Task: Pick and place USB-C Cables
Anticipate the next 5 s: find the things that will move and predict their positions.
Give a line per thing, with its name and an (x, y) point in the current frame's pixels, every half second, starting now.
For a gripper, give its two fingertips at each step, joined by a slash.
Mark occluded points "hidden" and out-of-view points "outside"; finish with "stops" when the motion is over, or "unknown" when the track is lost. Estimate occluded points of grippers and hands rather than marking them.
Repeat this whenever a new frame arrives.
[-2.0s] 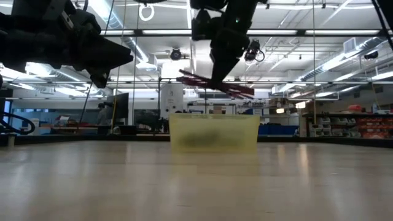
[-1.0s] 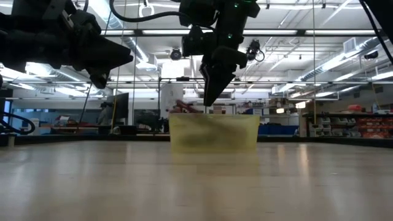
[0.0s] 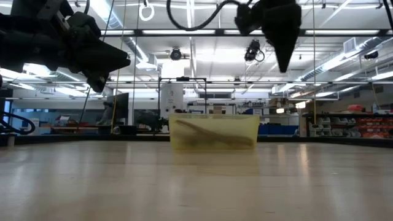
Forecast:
white coiled cable with red strap: hidden hidden hidden hidden hidden hidden hidden hidden (386, 125) (351, 87) (287, 65)
robot's left gripper: (130, 61)/(127, 55) (128, 60)/(125, 54) (127, 70)/(125, 64) (122, 71)/(119, 64) (118, 68)/(114, 62) (118, 70)/(114, 63) (117, 74)/(113, 67) (116, 73)/(112, 66) (114, 77)/(111, 70) stops
robot's right gripper: (285, 71)/(285, 71) (307, 54)/(312, 55) (354, 72)/(358, 70) outside outside outside outside outside outside (375, 91)/(374, 91) (289, 65)/(288, 65)

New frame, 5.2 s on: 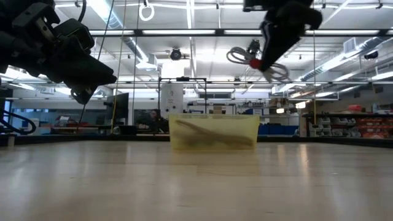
white coiled cable with red strap: (258, 64) (218, 61) (212, 103) (212, 122) (213, 128) (215, 132) stops
robot's left gripper: (115, 79)/(112, 72) (116, 79)/(112, 72) (114, 81)/(111, 75) (113, 82)/(110, 75) (113, 82)/(110, 75) (115, 83)/(112, 77) (118, 75)/(116, 68) (121, 70)/(120, 63) (120, 72)/(120, 72) (128, 87)/(128, 87) (129, 98)/(129, 98)
robot's right gripper: (265, 69)/(264, 69) (224, 66)/(223, 65) (220, 108)/(219, 107) (216, 113)/(212, 110) (222, 114)/(217, 108) (231, 92)/(234, 90) (256, 90)/(259, 89) (251, 93)/(255, 92) (271, 111)/(271, 111) (266, 128)/(266, 128) (252, 126)/(252, 126)

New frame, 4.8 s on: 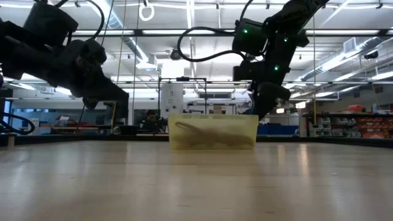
dark red coiled cable: (213, 135) (213, 135) (213, 135) (213, 135) (212, 135) (208, 135) stops
translucent yellow plastic bin: (213, 131) (213, 131) (213, 131) (213, 131) (212, 131) (207, 131) stops
robot's left gripper: (128, 96)/(128, 96) (134, 114)/(134, 114) (135, 123)/(135, 123) (130, 132)/(130, 132) (154, 130)/(154, 130) (164, 132)/(164, 132) (161, 134)/(161, 134) stops

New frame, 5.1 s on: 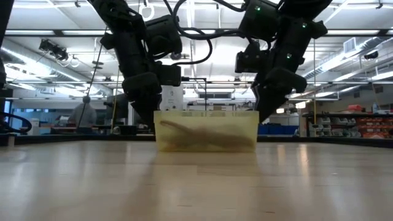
robot's left gripper: (161, 134)/(161, 134) (156, 135)/(156, 135) (155, 135)/(155, 135) (155, 135)/(155, 135) (156, 135)/(156, 135) (137, 123)/(137, 123) (144, 44)/(144, 44) (121, 14)/(120, 13) (104, 31)/(104, 30) (103, 31)/(103, 30) (103, 37)/(103, 37)
robot's right gripper: (253, 125)/(253, 125) (252, 124)/(252, 124) (254, 125)/(254, 125) (258, 126)/(258, 126) (259, 126)/(259, 126) (273, 122)/(273, 122) (276, 56)/(276, 56) (286, 25)/(286, 25) (308, 34)/(308, 34) (308, 48)/(308, 48) (309, 64)/(309, 64)

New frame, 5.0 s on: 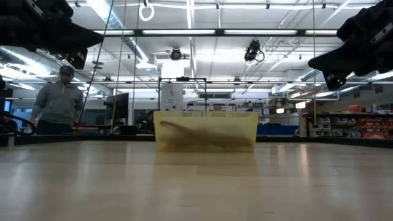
robot's left gripper: (103, 37)/(103, 37) (89, 30)/(89, 30) (90, 21)/(90, 21) (90, 12)/(89, 12) (95, 32)/(94, 32) (95, 41)/(95, 41) stops
robot's right gripper: (309, 64)/(309, 64) (308, 51)/(308, 51) (309, 55)/(309, 55) (309, 48)/(308, 48) (307, 65)/(306, 66) stops

